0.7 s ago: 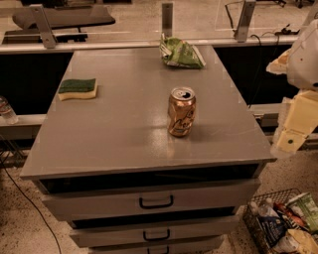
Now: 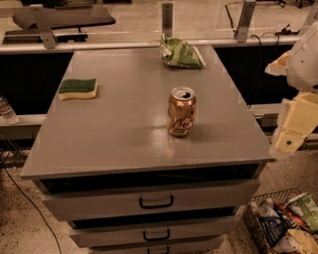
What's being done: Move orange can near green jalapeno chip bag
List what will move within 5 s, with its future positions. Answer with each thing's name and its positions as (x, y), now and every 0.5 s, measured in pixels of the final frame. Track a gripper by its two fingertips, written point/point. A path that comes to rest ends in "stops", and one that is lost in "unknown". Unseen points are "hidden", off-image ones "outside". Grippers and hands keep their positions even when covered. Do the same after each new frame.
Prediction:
orange soda can: (182, 112) (182, 112) (182, 112) (182, 112) (182, 112) (182, 112) (181, 112) (189, 99) (197, 87) (199, 81) (205, 65)
robot gripper: (276, 156)/(266, 70) (252, 154)/(246, 79) (228, 147)/(227, 81) (207, 140)/(209, 80) (191, 137)/(195, 81) (180, 128)/(189, 84) (170, 116)/(183, 93) (178, 103)/(190, 81) (186, 91)/(197, 68) (188, 85)/(199, 63) (193, 68)/(205, 47)

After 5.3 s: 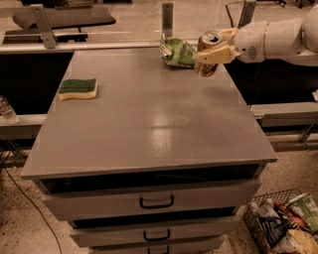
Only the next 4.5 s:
orange soda can: (208, 54) (220, 45) (220, 48) (217, 53) (217, 55) (216, 58) stops
robot gripper: (197, 57)/(209, 37) (210, 48)/(221, 29) (211, 50)/(221, 33) (208, 55)/(218, 38) (206, 57)/(217, 41) (205, 60)/(216, 44) (202, 65)/(216, 42) (205, 68)/(225, 37) (220, 62)/(247, 31) (248, 65)/(275, 23)

